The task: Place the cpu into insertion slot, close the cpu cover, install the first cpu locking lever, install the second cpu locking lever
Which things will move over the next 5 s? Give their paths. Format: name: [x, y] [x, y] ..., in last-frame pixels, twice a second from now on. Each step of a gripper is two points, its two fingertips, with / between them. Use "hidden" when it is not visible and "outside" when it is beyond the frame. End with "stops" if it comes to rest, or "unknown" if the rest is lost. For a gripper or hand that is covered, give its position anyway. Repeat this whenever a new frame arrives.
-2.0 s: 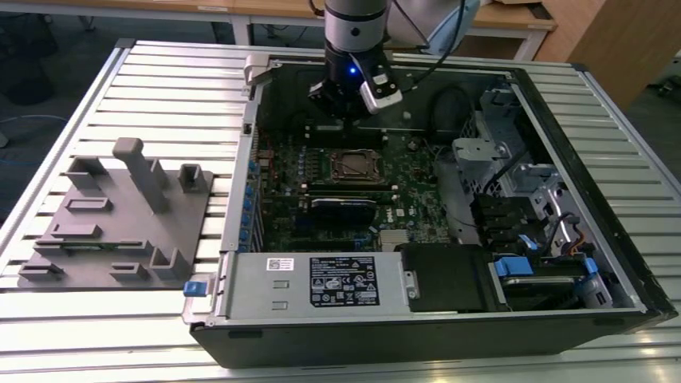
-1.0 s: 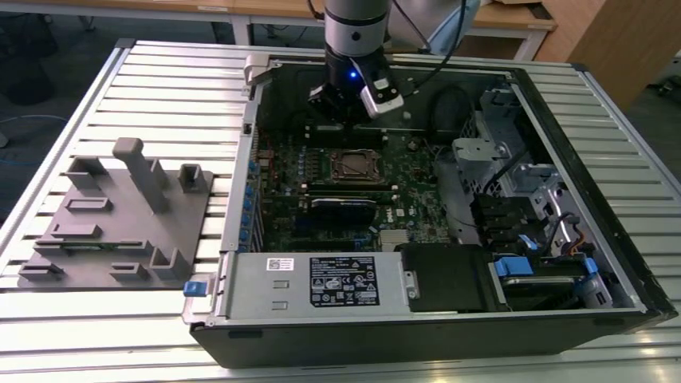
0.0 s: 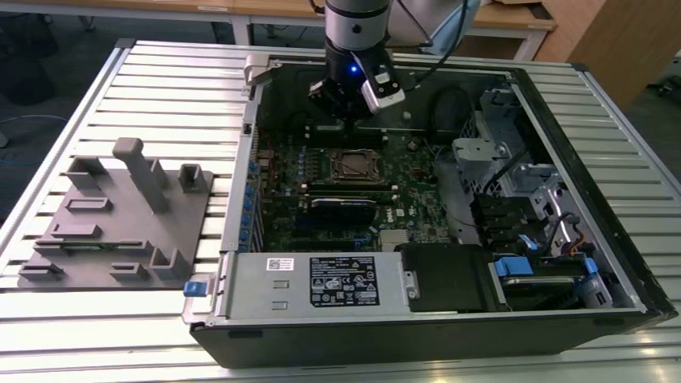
gripper: [348, 140]/[348, 140] [348, 140]/[348, 140] [348, 139]/[348, 139] [349, 141]/[349, 141] [349, 145]/[349, 145] [350, 147]/[350, 147] [350, 148]/[350, 148] [352, 148]/[352, 148] stops

